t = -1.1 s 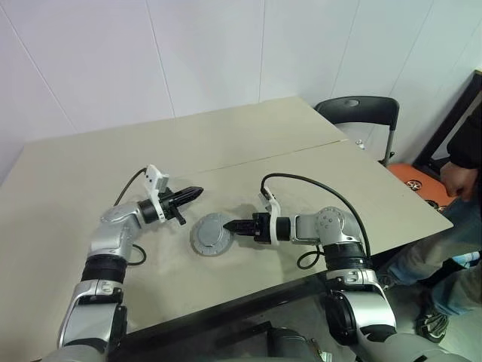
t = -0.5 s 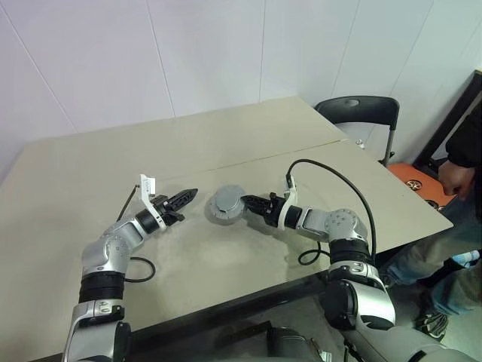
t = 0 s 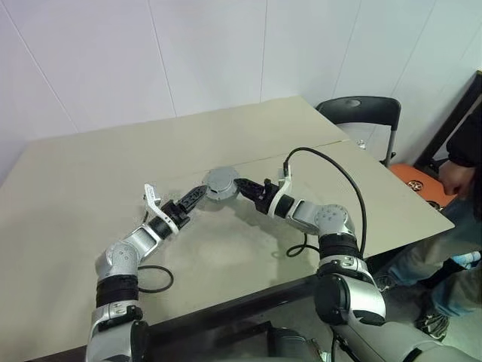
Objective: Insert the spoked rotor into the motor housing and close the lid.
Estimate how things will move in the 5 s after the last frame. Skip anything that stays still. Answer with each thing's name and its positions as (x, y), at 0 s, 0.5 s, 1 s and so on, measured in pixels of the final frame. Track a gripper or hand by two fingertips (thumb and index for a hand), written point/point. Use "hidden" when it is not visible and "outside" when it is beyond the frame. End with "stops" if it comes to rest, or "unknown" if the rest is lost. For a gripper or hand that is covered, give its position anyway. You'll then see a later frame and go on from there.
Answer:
gray round motor housing: (221, 184) (221, 183) (215, 180) (209, 177) (176, 181) (147, 190) (135, 197) (118, 205) (119, 203) (128, 197) (131, 197)
left gripper: (207, 186)/(202, 196) (219, 179)/(213, 197) (213, 176)/(208, 191) (206, 174)/(204, 186) (173, 176)/(173, 187) (145, 184)/(146, 194) (135, 186)/(136, 200) (116, 195)/(119, 207) (94, 194)/(92, 211) (124, 170)/(105, 178) (174, 171)/(148, 164)
right gripper: (233, 179)/(236, 186) (233, 179)/(236, 186) (231, 178)/(235, 188) (228, 177)/(234, 189) (227, 178)/(233, 191) (226, 178)/(233, 190) (226, 178)/(233, 190) (238, 180)/(244, 192) (236, 184)/(242, 193) (224, 184)/(236, 181) (229, 174)/(248, 162)
human hand: (462, 198)/(450, 194) (461, 199)/(450, 194) (458, 200)/(447, 195) (456, 202)/(445, 197) (448, 201)/(436, 197) (428, 200)/(418, 196) (421, 205)/(410, 200) outside outside outside outside

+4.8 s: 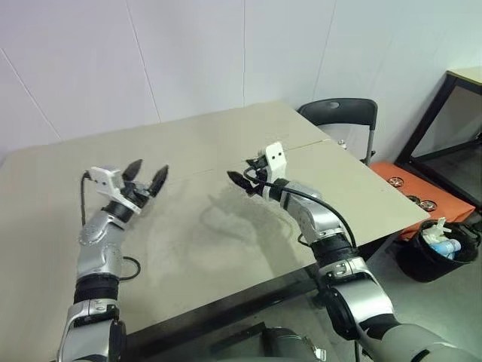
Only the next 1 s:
left gripper: (167, 165)/(142, 159) (183, 181)/(157, 171) (199, 196)/(173, 183)
right gripper: (227, 171)/(246, 161) (232, 178)/(251, 164) (237, 186)/(256, 168)

